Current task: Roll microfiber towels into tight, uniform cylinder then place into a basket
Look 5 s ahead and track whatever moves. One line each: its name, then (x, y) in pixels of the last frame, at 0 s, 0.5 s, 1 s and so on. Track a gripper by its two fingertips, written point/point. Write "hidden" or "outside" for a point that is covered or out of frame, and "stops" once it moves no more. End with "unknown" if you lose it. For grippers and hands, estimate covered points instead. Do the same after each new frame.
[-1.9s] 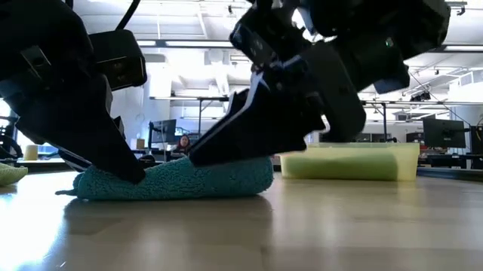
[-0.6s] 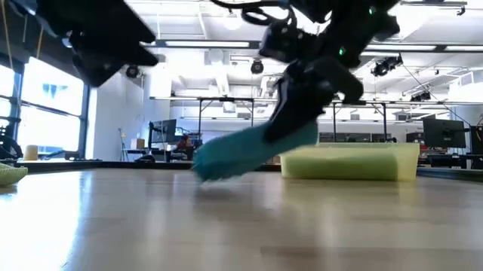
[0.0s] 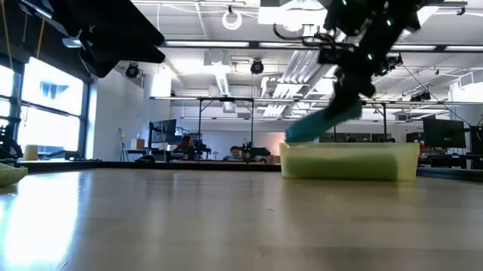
teal rolled towel: (323, 123) (346, 147) (349, 154) stops
green microfiber towel: (6, 175) (6, 175) (6, 175) (6, 175) (6, 175) (5, 175) (5, 175) (41, 205) (136, 205) (166, 188) (166, 188)
robot's left gripper: (166, 54)/(166, 39) (172, 57)/(173, 44) (181, 64)/(184, 53) (179, 64)/(181, 52) (157, 77)/(156, 62) outside outside (6, 200)/outside (153, 191)/(145, 193) (198, 170)/(198, 172) (194, 93)/(185, 76)
robot's right gripper: (325, 115)/(325, 115) (333, 146)/(333, 146) (338, 153)/(338, 153) (338, 155)/(337, 151) (332, 122)/(333, 120) (329, 119)/(331, 121) (337, 95)/(331, 106) (342, 90)/(334, 103) stops

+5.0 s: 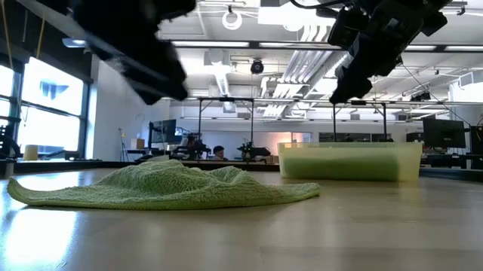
green microfiber towel: (166, 188) (166, 188) (166, 188) (166, 189) (166, 190) (178, 173) (190, 155) (200, 134) (210, 111) (220, 89) (219, 76)
robot's left gripper: (194, 93)/(185, 76) (82, 172)/(54, 171) (50, 205)/(13, 209) (60, 217)/(24, 223) (59, 217)/(23, 223) (60, 217)/(56, 218) (75, 148)/(75, 148) (135, 32)/(135, 32) outside outside outside
robot's right gripper: (339, 88)/(332, 101) (311, 57)/(305, 72) (316, 90)/(301, 100) (324, 187)/(296, 177) (323, 206)/(315, 204) (321, 205)/(320, 205) (313, 142)/(313, 142) (288, 65)/(288, 65) (284, 30)/(284, 30) outside (287, 10)/(287, 10)

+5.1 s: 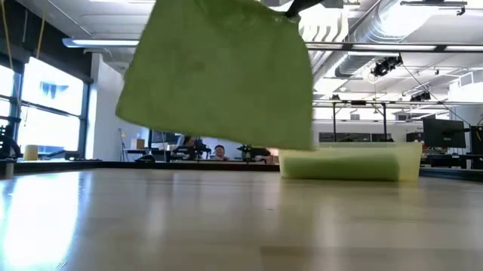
green microfiber towel: (219, 74) (208, 89) (181, 148) (157, 155) (132, 163) (136, 173) (136, 167) (136, 169) (136, 172) (136, 173) (143, 176)
robot's left gripper: outside (165, 1)/(165, 1) (122, 76)/(122, 76) (64, 75)/(64, 75) (46, 123)/(46, 123) (72, 146)/(72, 146) (64, 132)/(64, 132) (73, 135)/(73, 135) (78, 138)/(78, 138) (66, 142)/(66, 142) (18, 123)/(29, 132)
robot's right gripper: (287, 16)/(287, 16) (287, 42)/(287, 42) (292, 127)/(292, 127) (289, 137)/(289, 137) (246, 139)/(246, 139) (231, 157)/(231, 157) (222, 143)/(222, 143) (221, 151)/(221, 151) (223, 154)/(224, 151) (217, 155)/(220, 152) (228, 166)/(235, 167)

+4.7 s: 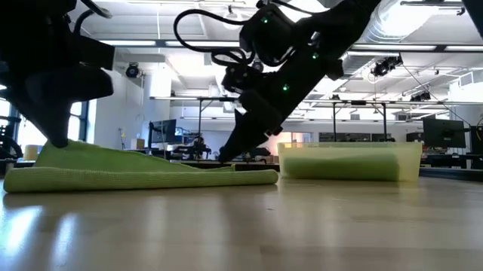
green microfiber towel: (136, 173) (147, 177) (158, 181) (167, 185) (165, 186) (157, 193) (158, 193) (158, 193) (159, 193) (161, 193) (168, 193)
robot's left gripper: (62, 142)/(65, 143) (25, 127)/(34, 136) (63, 180)/(69, 185) (123, 174)/(128, 172) (108, 172)/(104, 176) (128, 174)/(124, 166) (131, 138)/(114, 135) (71, 156)/(34, 161) (98, 163)/(58, 176) (85, 198)/(35, 215) (70, 206)/(44, 214)
robot's right gripper: (221, 160)/(225, 159) (240, 174)/(248, 173) (239, 171)/(244, 164) (248, 152)/(254, 149) (297, 197)/(302, 192) (252, 178)/(254, 171) (281, 143)/(276, 138) (307, 164)/(286, 152) (307, 178)/(279, 160) (294, 189)/(265, 167) (298, 213)/(267, 188)

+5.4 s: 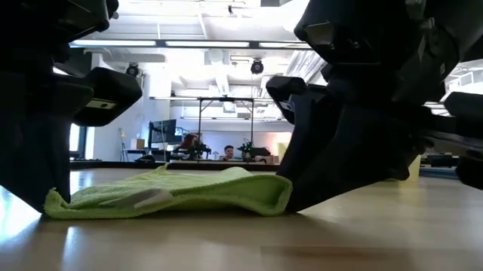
green microfiber towel: (170, 193) (181, 190) (196, 183) (202, 181) (198, 182) (211, 188) (211, 186) (208, 187) stops
robot's left gripper: (70, 205)/(68, 205) (64, 199)/(64, 199) (100, 139)/(100, 139) (122, 152)/(122, 152) (132, 153)/(132, 153) (141, 174)/(141, 174) (144, 175)/(144, 175) (145, 176)/(145, 176) stops
robot's right gripper: (289, 213)/(278, 204) (295, 216)/(294, 216) (304, 187)/(304, 187) (309, 183)/(309, 183) (299, 193)/(299, 193) (307, 190)/(307, 191) (331, 136)/(326, 149) (284, 127)/(276, 138) (286, 183)/(282, 184) (316, 125)/(304, 128) (310, 194)/(291, 181)

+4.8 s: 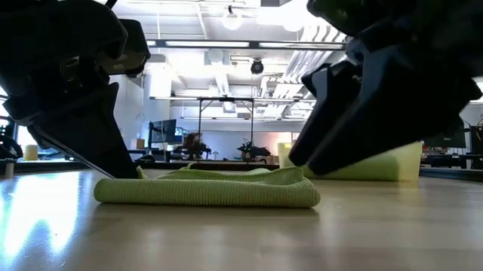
green microfiber towel: (207, 188) (204, 189) (202, 189) (202, 189) (202, 189) (190, 184) (183, 190) (184, 196) (183, 196) stops
robot's left gripper: (142, 178)/(142, 178) (134, 181)/(134, 181) (113, 166)/(112, 165) (119, 133)/(91, 131) (147, 185)/(125, 203) (93, 193)/(92, 193) (83, 211)/(83, 211) (89, 220)/(89, 220) (89, 222)/(89, 222) (90, 222)/(90, 221) (96, 219)/(97, 219)
robot's right gripper: (315, 166)/(298, 159) (305, 213)/(290, 200) (315, 222)/(311, 218) (312, 222)/(310, 220) (310, 220)/(307, 218) (316, 211)/(315, 212) (309, 196)/(309, 197) (327, 142)/(314, 156) (328, 147)/(304, 137) (301, 175)/(280, 164) (320, 202)/(294, 191)

